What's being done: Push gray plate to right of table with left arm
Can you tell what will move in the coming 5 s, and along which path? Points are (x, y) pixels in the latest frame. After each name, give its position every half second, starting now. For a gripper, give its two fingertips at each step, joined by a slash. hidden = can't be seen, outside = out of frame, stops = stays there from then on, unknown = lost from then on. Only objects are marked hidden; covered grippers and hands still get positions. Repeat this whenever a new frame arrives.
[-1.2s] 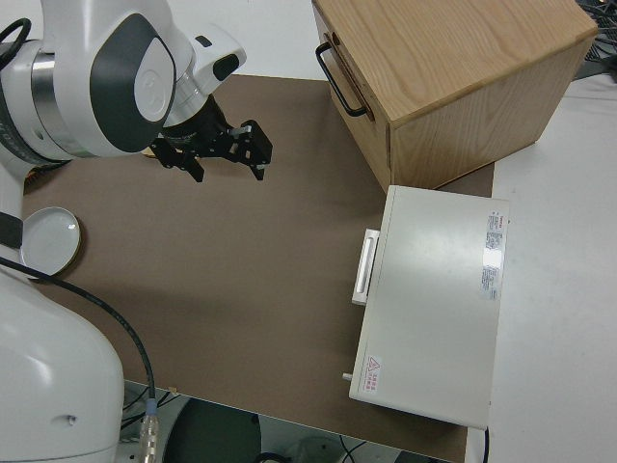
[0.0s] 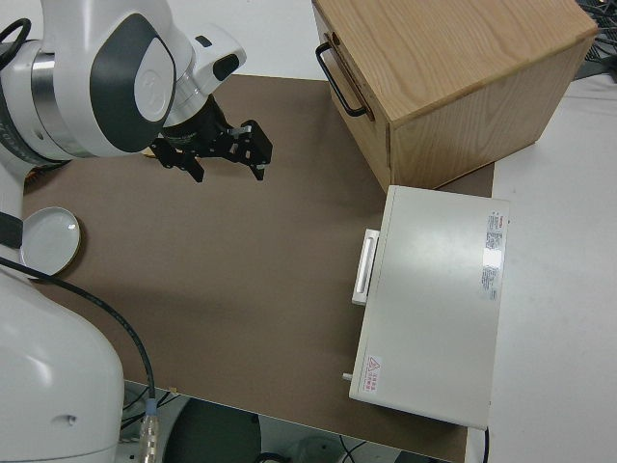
gray plate: (49, 243) (49, 243) (49, 243) (49, 243) (49, 243) (49, 243) (49, 243) (49, 243) (49, 243) (54, 243) (63, 242)

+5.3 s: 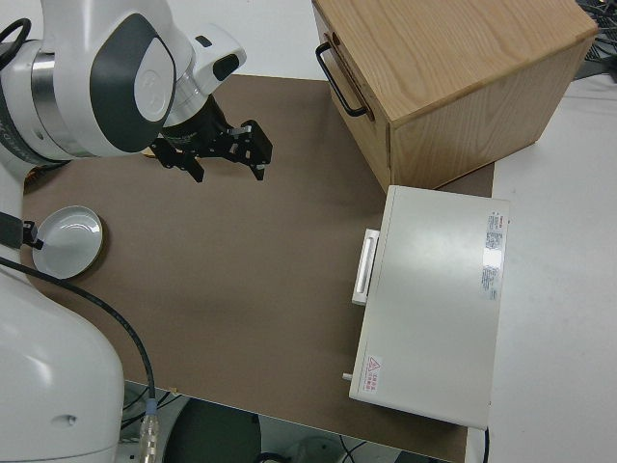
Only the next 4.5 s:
gray plate: (67, 242) (102, 253) (137, 265) (163, 271) (183, 274) (202, 278) stops
left gripper: (40, 248)/(43, 243) (73, 260)/(76, 256) (106, 273)/(109, 268) (132, 280)/(134, 275) (151, 284)/(154, 279) (171, 288)/(173, 283) (126, 262)/(128, 257) (75, 233)/(78, 228) outside outside

